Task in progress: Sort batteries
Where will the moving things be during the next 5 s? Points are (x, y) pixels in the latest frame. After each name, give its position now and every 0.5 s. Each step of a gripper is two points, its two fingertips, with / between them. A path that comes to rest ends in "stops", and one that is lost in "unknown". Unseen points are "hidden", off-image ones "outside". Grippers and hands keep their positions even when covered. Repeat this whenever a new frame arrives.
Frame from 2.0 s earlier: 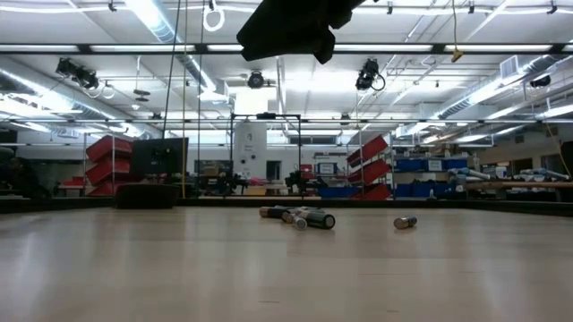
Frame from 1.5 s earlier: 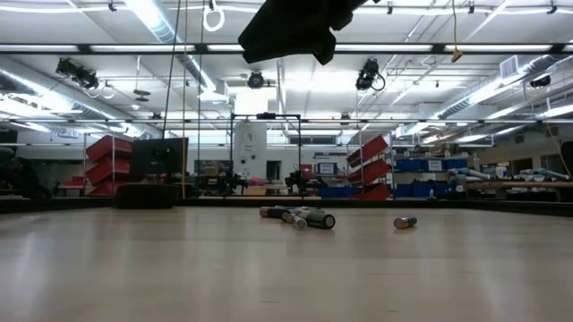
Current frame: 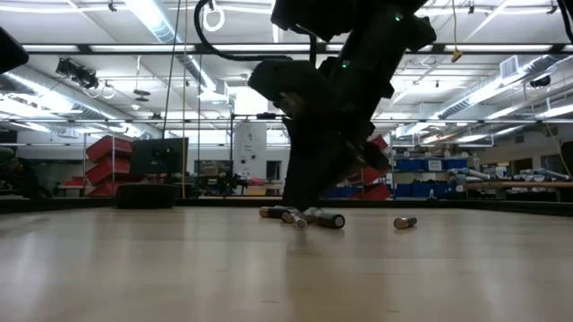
large dark green battery: (329, 220) (336, 220) (347, 220) (358, 219) (368, 219) (375, 219) (380, 219) stops
slim silver and black battery: (299, 222) (299, 222) (302, 223) (305, 223) (305, 224) (307, 223) (311, 222) (315, 222) (319, 223) (277, 195) (237, 149)
robot's left gripper: outside outside outside outside outside outside (10, 83)/outside (18, 80)/outside (52, 58)/(37, 49) (106, 38)/(95, 31) (132, 76)/(124, 70)
robot's right gripper: (290, 205)/(299, 208) (290, 205)/(300, 208) (293, 220)/(302, 222) (293, 230)/(300, 231) (282, 197)/(287, 198) (314, 183)/(311, 179) (307, 205)/(307, 198) (324, 242)/(325, 235) (325, 246)/(325, 246) (276, 206)/(276, 206) (196, 100)/(196, 100)

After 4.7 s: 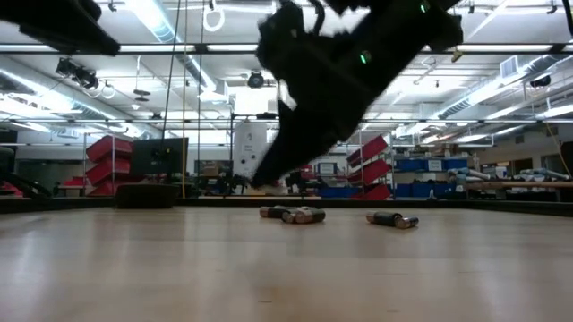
slim silver and black battery: (260, 183) (222, 126) (184, 68) (163, 37) (155, 23) (134, 13) (79, 13) hidden hidden hidden hidden
robot's left gripper: (117, 51)/(107, 45) (147, 73)/(140, 66) (162, 40)/(154, 31) (163, 36)/(156, 27) (166, 36)/(165, 35) outside outside outside outside outside outside
robot's right gripper: (257, 185)/(257, 185) (174, 54)/(174, 54) (170, 43)/(170, 43) (169, 42)/(169, 42) (169, 41)/(171, 43) (162, 17)/(169, 25) outside (192, 6)/(197, 15) (204, 45)/(209, 51) (262, 123)/(268, 125) (266, 167)/(272, 169)

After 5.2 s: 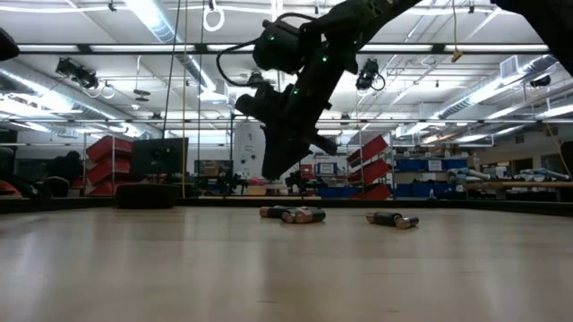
slim silver battery: hidden hidden hidden hidden (267, 212) (261, 212) (240, 202) (137, 62) (119, 20) (37, 175) (64, 214)
small copper and black battery: hidden hidden hidden hidden (321, 209) (338, 208) (362, 207) (374, 206) stops
robot's left gripper: outside outside outside outside outside outside (25, 80)/(12, 72) (51, 93)/(39, 87) (91, 38)/(73, 22) (102, 22)/(86, 3) (95, 63)/(88, 54)
robot's right gripper: (264, 175)/(270, 177) (262, 201)/(268, 202) (261, 206)/(267, 207) (256, 204)/(266, 206) (254, 216)/(264, 218) (257, 226)/(260, 226) (240, 203)/(240, 203) (144, 63)/(144, 63) outside outside (165, 92)/(165, 92)

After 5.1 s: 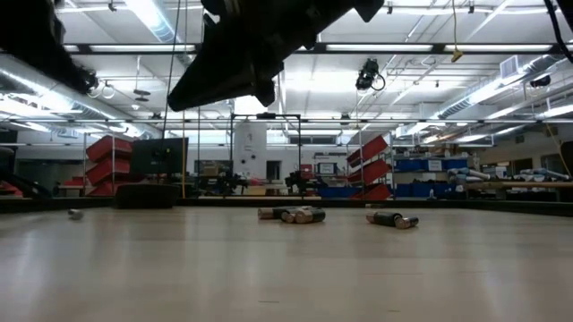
slim silver battery: (75, 214) (119, 212) (156, 211) (184, 210) (210, 209) (267, 208) (269, 207) stops
robot's left gripper: (89, 93)/(86, 91) (67, 130)/(61, 136) (63, 42)/(48, 33) (71, 38)/(58, 32) (71, 38)/(59, 32) (73, 36)/(61, 30) (74, 34)/(63, 28) (78, 32)/(66, 26) stops
robot's right gripper: (172, 102)/(172, 102) (189, 114)/(189, 114) (178, 106)/(178, 106) (176, 190)/(176, 190) (203, 201)/(203, 201) (221, 206)/(221, 206) (269, 164)/(269, 164) (266, 185)/(266, 185) (274, 189)/(274, 189) (264, 181)/(264, 181) (256, 190)/(256, 190)

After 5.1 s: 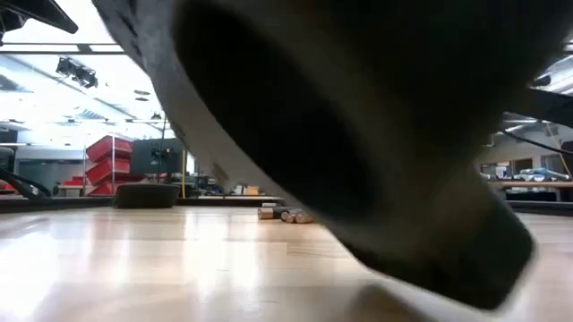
robot's left gripper: (76, 30)/(65, 23) (75, 30)/(63, 23) (72, 33)/(59, 26) (72, 34)/(59, 26) (70, 35)/(57, 27) (59, 42)/(44, 34) (58, 42)/(43, 34) (61, 40)/(47, 32) stops
robot's right gripper: (256, 189)/(256, 189) (262, 193)/(262, 193) (266, 197)/(267, 197) (267, 199)/(267, 199) (267, 197)/(267, 197) (269, 199)/(270, 199) (270, 196)/(270, 196) (273, 199)/(273, 199) (273, 177)/(273, 178) (282, 202)/(282, 202) (281, 204)/(281, 204)

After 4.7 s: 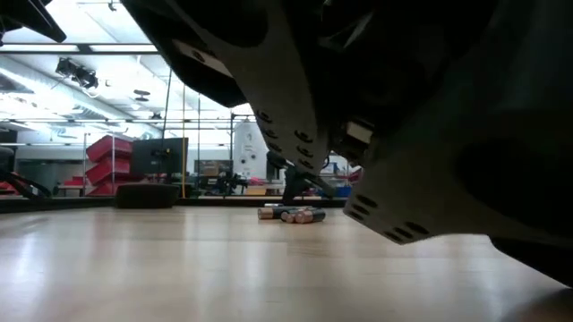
slim silver battery: (274, 206) (270, 206) (262, 206) stops
robot's left gripper: (63, 39)/(49, 31) (63, 38)/(49, 30) (66, 36)/(51, 28) (108, 23)/(103, 19) (167, 26)/(162, 25) (229, 98)/(229, 98) (221, 152)/(221, 151) (251, 155)/(251, 154) (240, 108)/(240, 108) (206, 18)/(206, 18) (190, 20)/(190, 20)
robot's right gripper: (280, 203)/(280, 203) (280, 200)/(280, 200) (274, 203)/(275, 203) (267, 152)/(268, 153) (290, 34)/(290, 35) outside outside outside (300, 41)/(300, 42) (268, 95)/(269, 95) (257, 144)/(258, 144)

